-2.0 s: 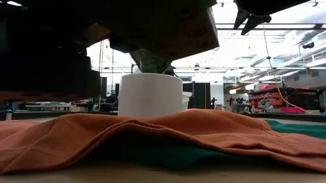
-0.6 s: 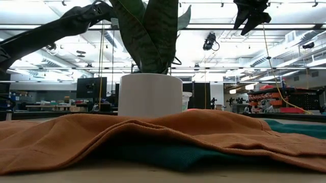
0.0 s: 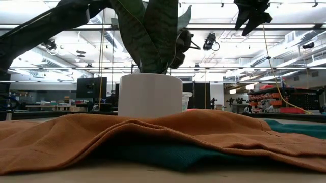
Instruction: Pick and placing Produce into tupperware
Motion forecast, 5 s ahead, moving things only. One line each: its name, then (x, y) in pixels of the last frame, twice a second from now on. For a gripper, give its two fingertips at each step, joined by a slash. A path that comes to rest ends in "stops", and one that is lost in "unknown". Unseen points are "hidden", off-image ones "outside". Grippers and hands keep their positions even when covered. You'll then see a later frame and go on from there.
robot's left gripper: (155, 85)/(159, 81) (153, 88)/(157, 86) (155, 90)/(158, 88) (160, 91)/(163, 89) (160, 99)/(163, 97) (161, 100)/(164, 97) (160, 100)/(166, 97) (177, 67)/(182, 63) (207, 21)/(209, 18) outside outside
robot's right gripper: (236, 31)/(242, 36) (236, 31)/(242, 36) (236, 31)/(242, 36) (236, 31)/(242, 36) (236, 31)/(241, 36) (236, 31)/(241, 36) (238, 32)/(243, 36) (242, 33)/(247, 38) (243, 34)/(248, 38) (246, 38)/(252, 41) (247, 38)/(252, 41)

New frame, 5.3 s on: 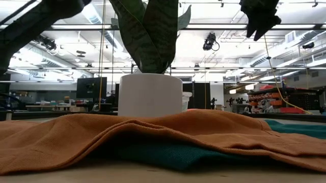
orange-red toy produce: (192, 113) (192, 113) (192, 113) (192, 113) (192, 113) (192, 113) (192, 113) (192, 113) (192, 113) (192, 113) (192, 104)
robot's left gripper: outside outside outside (140, 5)/(140, 5) outside stops
robot's right gripper: (248, 39)/(254, 41) (250, 39)/(257, 42) (249, 38)/(256, 41) (228, 42)/(233, 46) (203, 83)/(208, 86) (192, 92)/(195, 93) (198, 106)/(202, 106) (199, 116)/(203, 116) (201, 118)/(203, 118) (201, 118)/(202, 118) (198, 109)/(199, 110)

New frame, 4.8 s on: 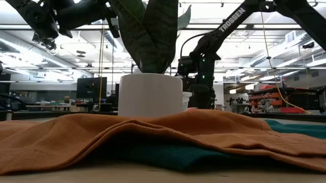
orange-red toy produce: (193, 112) (186, 87) (178, 69) hidden hidden hidden hidden hidden hidden hidden hidden
robot's right gripper: (201, 117)/(202, 117) (193, 90)/(194, 91) (177, 67)/(178, 71) (163, 74)/(164, 78) (159, 88)/(160, 92) (157, 99)/(158, 103) (157, 100)/(158, 104) (156, 92)/(158, 98) (177, 64)/(178, 67) (205, 44)/(205, 44) (212, 34)/(212, 34)

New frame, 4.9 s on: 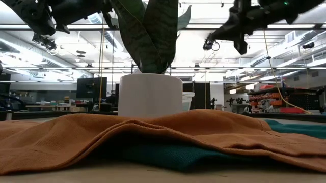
robot's right gripper: (211, 36)/(211, 36) (221, 28)/(221, 28) (240, 24)/(240, 24) (254, 26)/(254, 26) (250, 28)/(250, 28) (258, 13)/(258, 13) (265, 20)/(265, 20) (262, 43)/(262, 43) (268, 41)/(268, 41) stops

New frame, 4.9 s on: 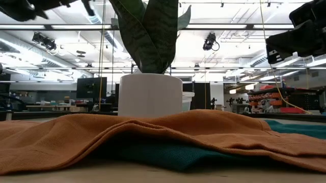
robot's left gripper: outside outside outside outside outside (82, 17)/(82, 17) (84, 26)/(84, 26) (83, 43)/(83, 43) stops

